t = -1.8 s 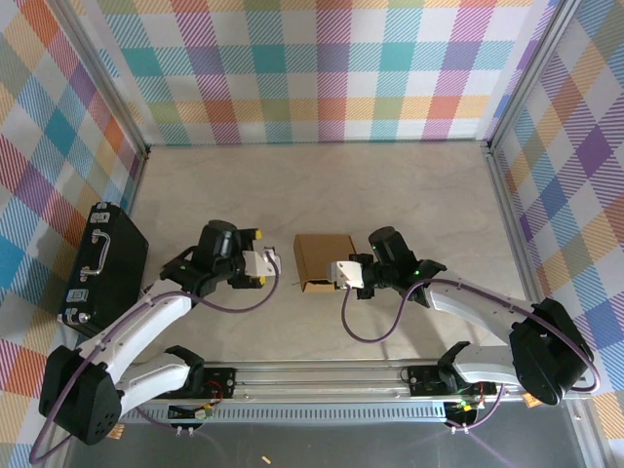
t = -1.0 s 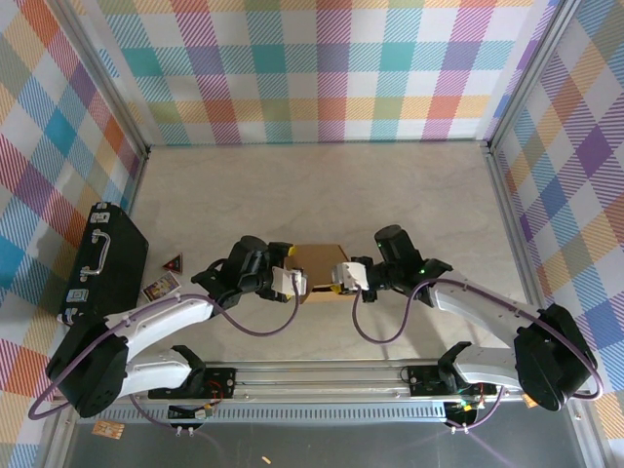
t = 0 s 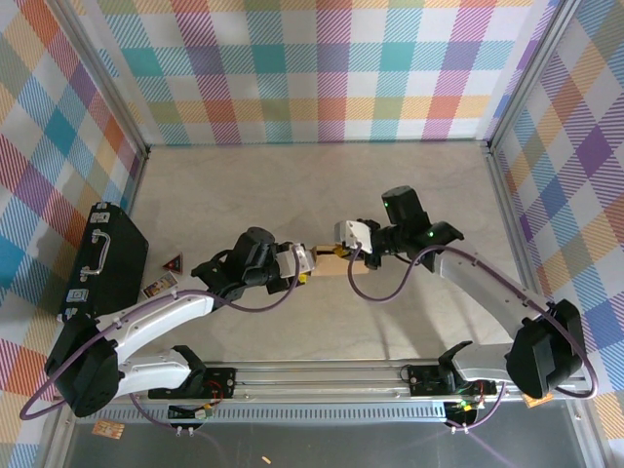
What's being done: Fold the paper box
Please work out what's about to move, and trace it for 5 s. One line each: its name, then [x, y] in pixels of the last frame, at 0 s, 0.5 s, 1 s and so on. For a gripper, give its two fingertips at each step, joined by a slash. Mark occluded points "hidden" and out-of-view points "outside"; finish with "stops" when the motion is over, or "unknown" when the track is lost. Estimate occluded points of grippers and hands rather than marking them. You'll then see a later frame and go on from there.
brown cardboard box: [336, 260] [335, 252] [332, 244] [327, 242] [321, 240] [317, 238] stops
robot's left gripper: [299, 254]/[304, 274] [299, 252]/[309, 266] [299, 251]/[309, 261] [293, 248]/[307, 259] [287, 244]/[303, 255] [269, 231]/[290, 241] [261, 230]/[284, 238] [250, 226]/[280, 232] [244, 218]/[279, 224] [239, 192]/[276, 196] [238, 203]/[274, 207]
robot's right gripper: [335, 252]/[335, 251] [332, 239]/[332, 238] [326, 238]/[325, 236] [317, 238]/[317, 235] [311, 234]/[312, 230] [311, 229]/[312, 222] [309, 221]/[310, 211] [308, 221]/[310, 205] [307, 218]/[310, 198] [306, 209]/[309, 186] [309, 197]/[316, 171]

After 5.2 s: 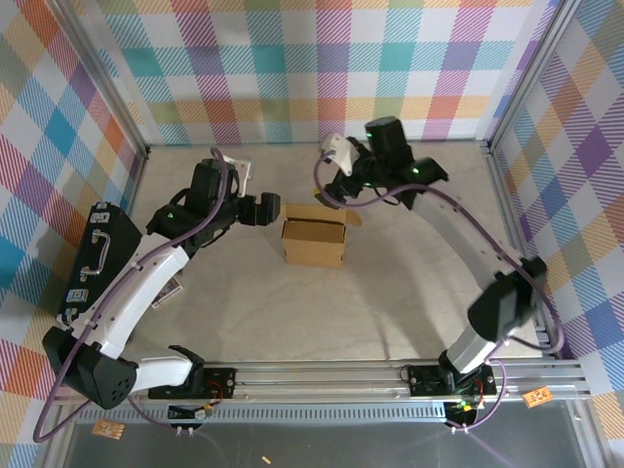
robot's left gripper: [237, 195]/[273, 200] [248, 190]/[280, 201] [257, 198]/[283, 208] [265, 201]/[285, 209] [273, 201]/[289, 208] [283, 203]/[287, 205] [281, 210]/[281, 211] [277, 218]/[278, 218] stops
robot's right gripper: [318, 189]/[335, 156] [358, 209]/[381, 195] [350, 217]/[363, 210] [354, 218]/[355, 216] [353, 218]/[353, 217] [353, 218]/[353, 218] [345, 216]/[346, 216] [338, 214]/[338, 214] stops

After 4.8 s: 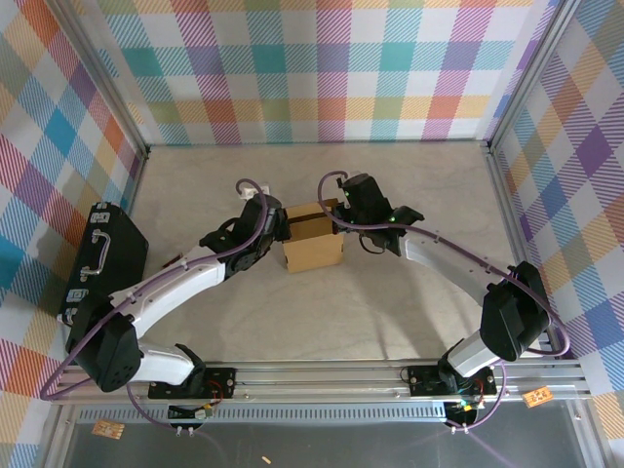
brown cardboard box: [313, 237] [317, 259] [320, 268] [315, 260] [313, 260] [316, 262] [319, 262] [318, 259] [310, 253] [304, 255] [294, 255]
robot's left gripper: [280, 218]/[281, 218] [286, 240]/[287, 239] [286, 241]/[286, 241] [279, 227]/[280, 227] [279, 235]/[280, 235] [279, 238]/[279, 238] [285, 239]/[286, 239] [284, 239]/[291, 238] [276, 234]/[299, 234] [271, 236]/[300, 236] [260, 238]/[291, 236]
robot's right gripper: [337, 213]/[337, 213] [342, 236]/[342, 236] [341, 237]/[341, 237] [336, 228]/[337, 228] [336, 233]/[337, 233] [336, 234]/[336, 234] [339, 232]/[340, 232] [338, 229]/[339, 229] [331, 224]/[332, 223] [329, 229]/[329, 229] [323, 232]/[323, 232]

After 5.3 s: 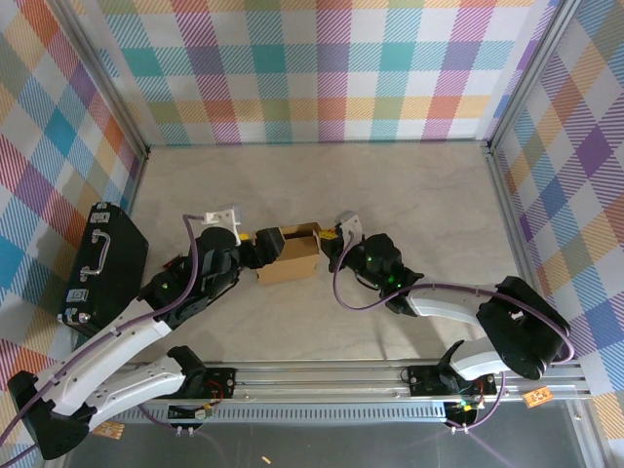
brown cardboard box: [288, 254] [287, 256] [286, 256] [287, 250] [288, 240] [290, 232] [290, 232] [290, 232] [288, 232] [286, 233] [281, 240]
robot's left gripper: [248, 236]/[277, 231] [227, 242]/[256, 230] [242, 243]/[266, 224] [231, 247]/[260, 249] [244, 247]/[270, 257] [248, 239]/[276, 258] [223, 195]/[255, 198] [241, 208]/[268, 217] [252, 207]/[263, 213] [255, 209]/[255, 209] [247, 214]/[247, 214]
robot's right gripper: [320, 234]/[320, 234] [319, 235]/[319, 234] [318, 236]/[318, 236] [318, 235]/[319, 235] [333, 222]/[334, 222] [329, 213]/[329, 212] [328, 212]/[328, 212] [326, 213]/[326, 213] [325, 214]/[325, 214] [321, 215]/[322, 215] [306, 212]/[306, 211]

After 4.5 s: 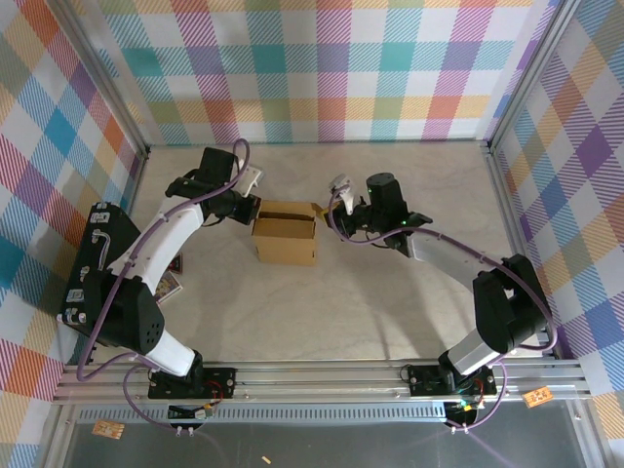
brown cardboard box: [286, 233] [281, 240] [278, 244] [278, 240] [279, 236] stops
robot's left gripper: [255, 209]/[256, 209] [247, 214]/[247, 214] [245, 221]/[246, 221] [246, 223]/[247, 223] [245, 220]/[246, 220] [247, 217]/[248, 217] stops
robot's right gripper: [322, 215]/[322, 215] [306, 212]/[307, 211] [301, 218]/[301, 218] stops

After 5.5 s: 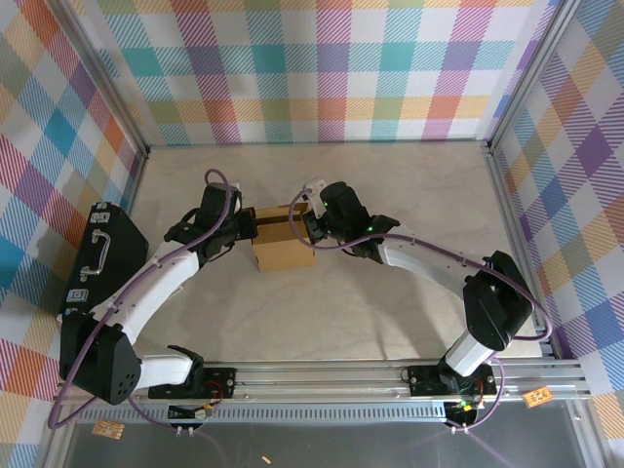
brown cardboard box: [284, 237] [284, 238] [284, 239] [286, 241] [290, 244] [292, 245] [294, 245] stops
robot's left gripper: [252, 221]/[253, 221] [253, 221]/[253, 221] [254, 222]/[254, 222] [255, 226]/[255, 226] [257, 227]/[257, 227] [259, 228]/[260, 228] [261, 229]/[261, 229] stops
robot's right gripper: [305, 217]/[305, 217] [306, 218]/[307, 218] [308, 219]/[309, 219] [307, 223]/[311, 220] [306, 228]/[313, 223] [311, 229]/[318, 224] [313, 224]/[319, 221] [320, 222]/[320, 221] [320, 224]/[320, 223] [321, 228]/[322, 228] [321, 229]/[321, 228]

